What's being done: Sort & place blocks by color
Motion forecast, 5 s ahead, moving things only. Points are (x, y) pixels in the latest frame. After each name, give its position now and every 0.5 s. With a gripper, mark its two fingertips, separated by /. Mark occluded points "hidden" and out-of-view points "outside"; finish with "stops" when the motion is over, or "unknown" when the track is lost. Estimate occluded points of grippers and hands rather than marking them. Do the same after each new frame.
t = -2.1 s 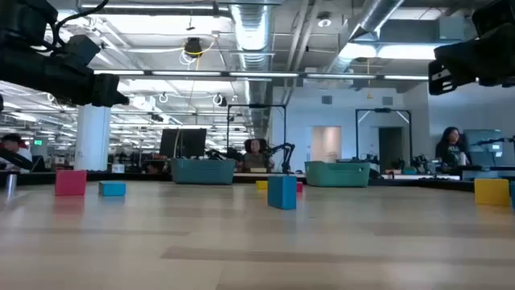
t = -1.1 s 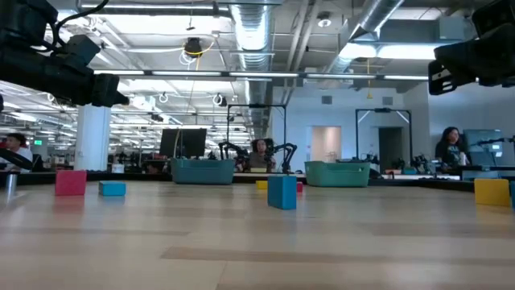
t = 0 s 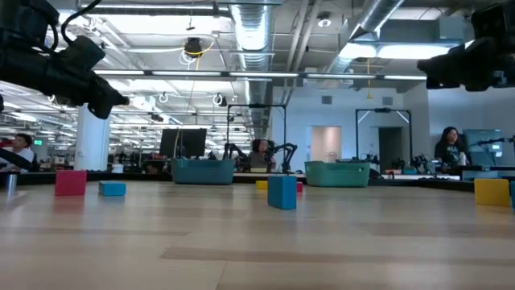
small blue block: (513, 195) (513, 195) (513, 195) (513, 195) (513, 195) (513, 195) (513, 195) (513, 197) (497, 193) (412, 167) (327, 141)
robot's left gripper: (126, 102)/(126, 102) (138, 93)/(138, 93) (150, 64)/(150, 64) (177, 79)/(182, 73) (192, 93)/(197, 88) (197, 81)/(202, 78) (196, 84)/(199, 82) (194, 85)/(198, 83) (196, 84)/(199, 82) (197, 84)/(199, 79) (203, 77)/(206, 73)
robot's right gripper: (419, 68)/(417, 68) (403, 35)/(402, 37) (394, 54)/(395, 57) (375, 44)/(376, 45) (431, 95)/(436, 99) (487, 123)/(511, 131) outside outside outside (459, 169)/(472, 173) (299, 125)/(310, 133)

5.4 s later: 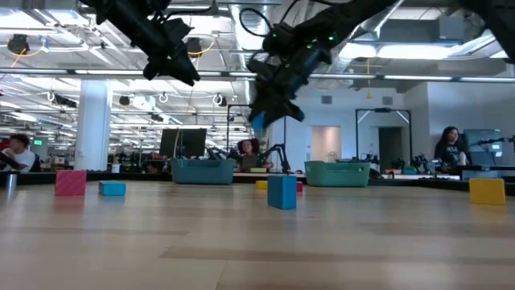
small blue block: (258, 121) (246, 130) (234, 138) (226, 143) hidden hidden hidden hidden hidden hidden hidden
robot's left gripper: (193, 85)/(198, 81) (187, 90)/(192, 87) (185, 90)/(191, 87) (184, 90)/(190, 88) (184, 91)/(190, 88) (184, 90)/(190, 88) (184, 94)/(189, 90) (183, 88)/(184, 82) (160, 70)/(159, 61) (143, 55)/(139, 39) (135, 57)/(129, 40)
robot's right gripper: (245, 119)/(251, 125) (211, 132)/(218, 138) (210, 138)/(217, 142) (217, 139)/(225, 143) (216, 139)/(226, 144) (220, 122)/(230, 127) (243, 116)/(252, 119) (233, 109)/(246, 111) (228, 92)/(247, 97) (194, 82)/(223, 96) (254, 99)/(290, 111)

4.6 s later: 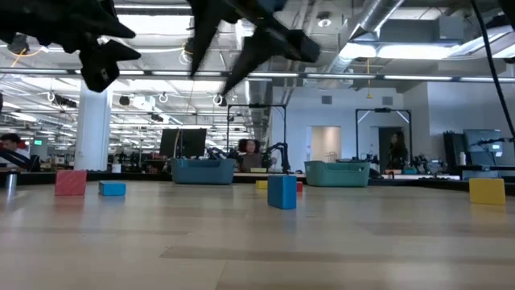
blue rectangular block: (282, 192) (282, 192) (282, 192) (282, 192) (282, 192) (282, 192) (282, 192) (281, 192) (277, 178) (259, 110) (247, 68)
robot's left gripper: (138, 56)/(133, 39) (142, 61)/(137, 47) (156, 54)/(154, 46) (153, 50)/(151, 40) (153, 48)/(151, 38) (160, 64)/(162, 56) (161, 68)/(163, 60) (160, 71)/(163, 62) (160, 71)/(163, 63) (168, 85)/(172, 69) (212, 89)/(217, 55)
robot's right gripper: (198, 82)/(229, 97) (262, 113)/(295, 122) (216, 91)/(237, 105) (267, 82)/(282, 92) (255, 63)/(264, 79) (274, 102)/(268, 114) (291, 157)/(270, 167) (294, 196)/(266, 193) (278, 190)/(265, 190) (243, 78)/(244, 88) (238, 65)/(240, 69)

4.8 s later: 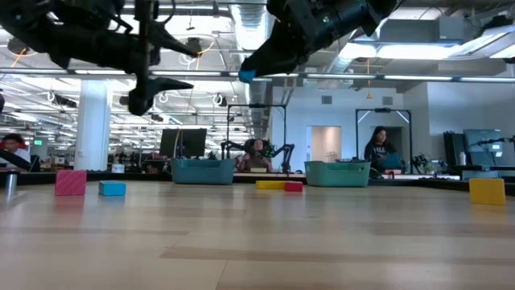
blue rectangular block: (249, 72) (245, 62) (243, 60) (246, 65) (248, 69) hidden hidden hidden hidden hidden hidden
robot's left gripper: (194, 86)/(199, 57) (242, 85)/(247, 49) (259, 71)/(263, 51) (257, 76)/(262, 55) (255, 77)/(258, 65) (217, 126)/(222, 120) (188, 172)/(194, 170) (195, 158)/(203, 157) (197, 143)/(204, 143) (205, 99)/(209, 97) (181, 75)/(184, 70)
robot's right gripper: (242, 66)/(243, 72) (238, 60)/(239, 62) (239, 62)/(240, 63) (243, 69)/(246, 68) (243, 69)/(247, 69) (270, 103)/(285, 108) (270, 101)/(288, 110) (269, 100)/(288, 110) (261, 93)/(279, 106) (240, 74)/(255, 93) (189, 90)/(205, 113)

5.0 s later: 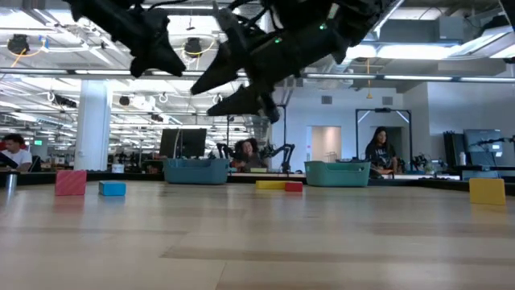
long blue block: (112, 188) (112, 188) (113, 187) (114, 185) (100, 184) (75, 183) (56, 182) stops
robot's left gripper: (181, 75)/(184, 70) (154, 87)/(155, 79) (159, 80)/(155, 72) (161, 81)/(157, 74) (154, 95)/(150, 88) (153, 97)/(152, 91) (133, 96)/(135, 86) (81, 118)/(92, 113) (76, 145)/(75, 144) (85, 166)/(71, 166) (84, 179)/(62, 180)
robot's right gripper: (189, 90)/(205, 113) (117, 130)/(144, 140) (94, 167)/(127, 173) (125, 195)/(152, 195) (138, 179)/(141, 180) (147, 136)/(152, 139) (77, 124)/(103, 134) (96, 163)/(128, 168) (136, 130)/(164, 133) (151, 145)/(178, 144) (181, 138)/(210, 142)

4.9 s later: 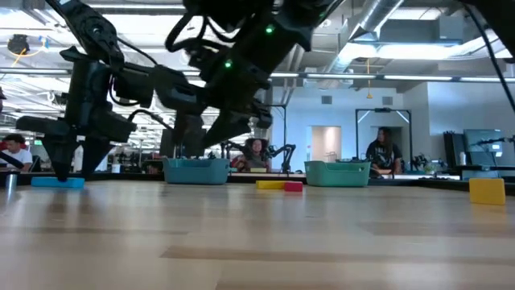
long blue block: (58, 182) (59, 182) (58, 182) (115, 170) (239, 62) (248, 65) (246, 72) (238, 89) (221, 115) (206, 140) hidden
robot's left gripper: (83, 178)/(63, 180) (88, 184)/(69, 186) (81, 185)/(73, 186) (140, 166)/(138, 166) (247, 56)/(248, 51) (254, 63)/(256, 58) (244, 63)/(247, 58) (233, 76)/(236, 71) (204, 99)/(213, 90) (196, 98)/(205, 90) (196, 99)/(204, 91)
robot's right gripper: (175, 141)/(204, 145) (190, 112)/(217, 118) (205, 93)/(232, 104) (304, 73)/(328, 78) (273, 82)/(286, 101) (260, 53)/(272, 62) (231, 65)/(243, 74) (227, 81)/(229, 82) (202, 117)/(204, 119) (194, 127)/(198, 131) (195, 128)/(204, 136)

